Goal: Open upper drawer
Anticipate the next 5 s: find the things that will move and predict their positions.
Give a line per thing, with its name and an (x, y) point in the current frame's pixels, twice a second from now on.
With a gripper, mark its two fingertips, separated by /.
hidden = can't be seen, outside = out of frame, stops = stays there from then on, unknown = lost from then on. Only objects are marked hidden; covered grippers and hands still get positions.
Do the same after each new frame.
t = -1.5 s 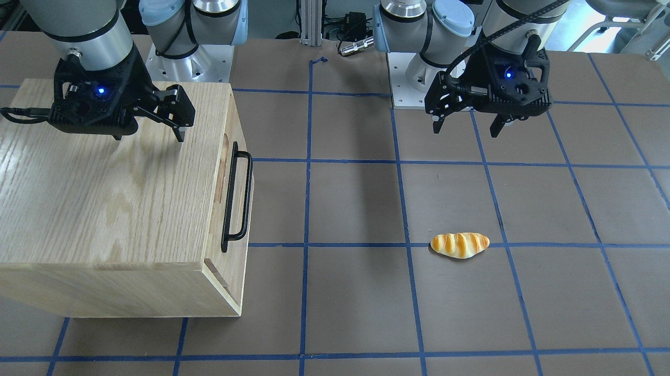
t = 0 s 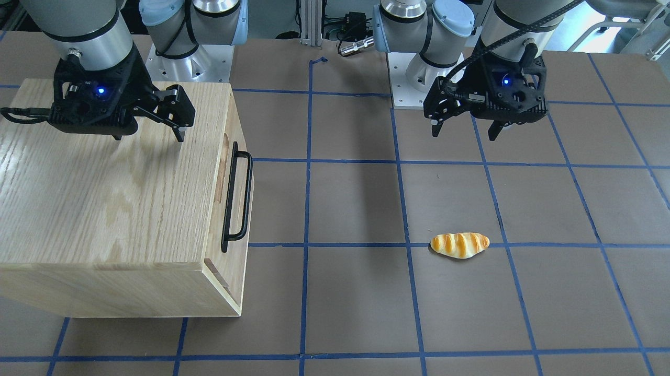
upper wooden drawer with black handle: (140, 192) (140, 192) (140, 192) (140, 192) (140, 192) (140, 192) (140, 192) (140, 192) (144, 192) (153, 192) (163, 192)
robot's left gripper: (488, 137)/(437, 134) (472, 147)/(423, 144) (391, 177)/(346, 171) (316, 189)/(270, 181) (290, 195)/(244, 188) (285, 198)/(240, 191) (284, 201)/(239, 194) (284, 203)/(240, 197) (290, 207)/(246, 201) (297, 208)/(252, 201) (307, 207)/(262, 200)

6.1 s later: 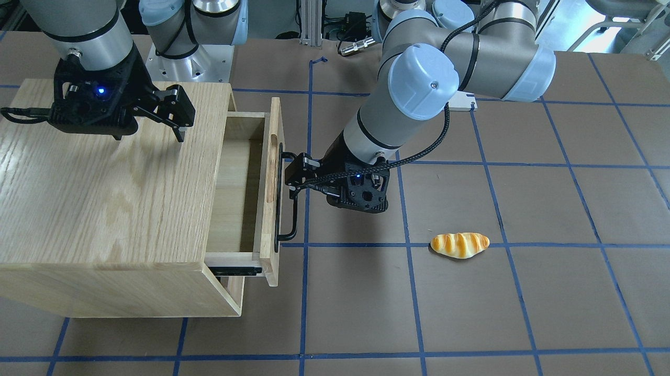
upper wooden drawer with black handle: (188, 192) (201, 192) (213, 192) (225, 192) (234, 192) (241, 192) stops
robot's left gripper: (337, 204)/(293, 197) (347, 203)/(304, 196) (362, 204)/(320, 196) (370, 205)/(328, 196) (382, 202)/(340, 193) (404, 194)/(362, 185) (452, 172)/(407, 167) (483, 130)/(432, 126) (491, 126)/(439, 124) (496, 127)/(443, 126) (497, 127)/(444, 125)

